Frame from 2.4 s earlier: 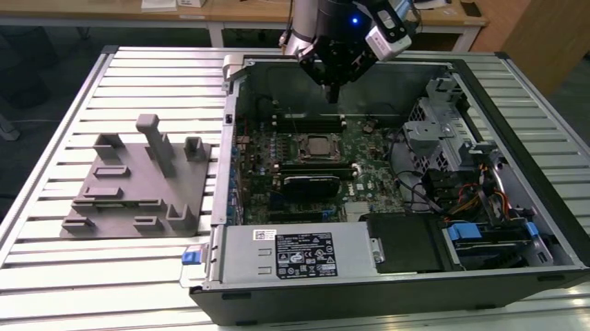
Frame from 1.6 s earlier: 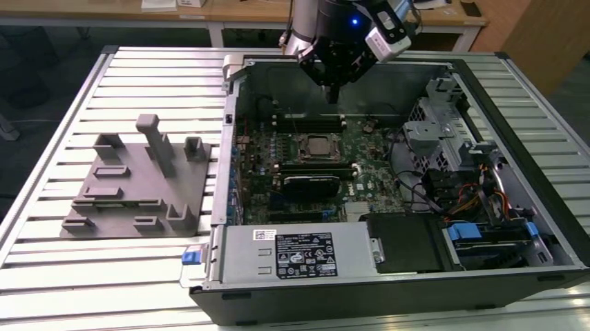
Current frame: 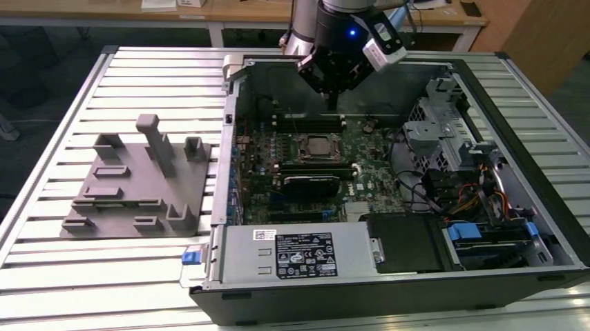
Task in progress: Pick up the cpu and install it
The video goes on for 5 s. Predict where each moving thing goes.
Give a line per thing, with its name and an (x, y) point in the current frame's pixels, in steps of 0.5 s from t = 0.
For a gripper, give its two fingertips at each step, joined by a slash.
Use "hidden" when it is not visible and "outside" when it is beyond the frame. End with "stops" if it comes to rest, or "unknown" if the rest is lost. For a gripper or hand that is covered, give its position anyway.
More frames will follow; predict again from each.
gripper: (329, 112)/(329, 112) (329, 114)/(328, 114) (328, 115)/(328, 115) (328, 115)/(328, 115) (328, 116)/(328, 116) (328, 117)/(328, 117) (328, 119)/(327, 119) (327, 122)/(327, 122) (327, 125)/(326, 125) stops

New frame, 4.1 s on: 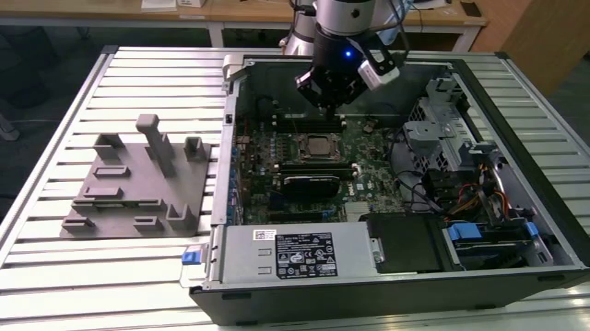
gripper: (326, 125)/(326, 125) (326, 128)/(326, 128) (326, 129)/(325, 129) (325, 131)/(325, 131) (325, 134)/(324, 134) (324, 137)/(324, 137) (324, 141)/(324, 141) (324, 144)/(324, 144) (323, 147)/(323, 147) stops

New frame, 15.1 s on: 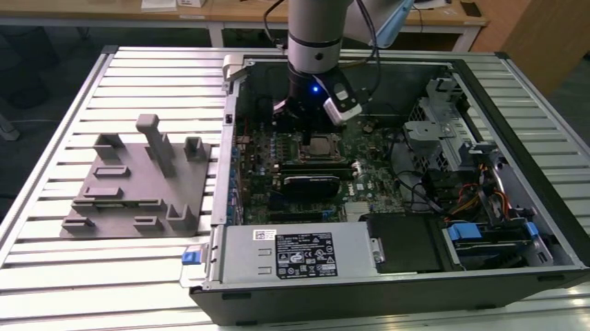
gripper: (305, 147)/(304, 147) (305, 146)/(304, 146) (307, 146)/(307, 146) (314, 145)/(314, 145) stops

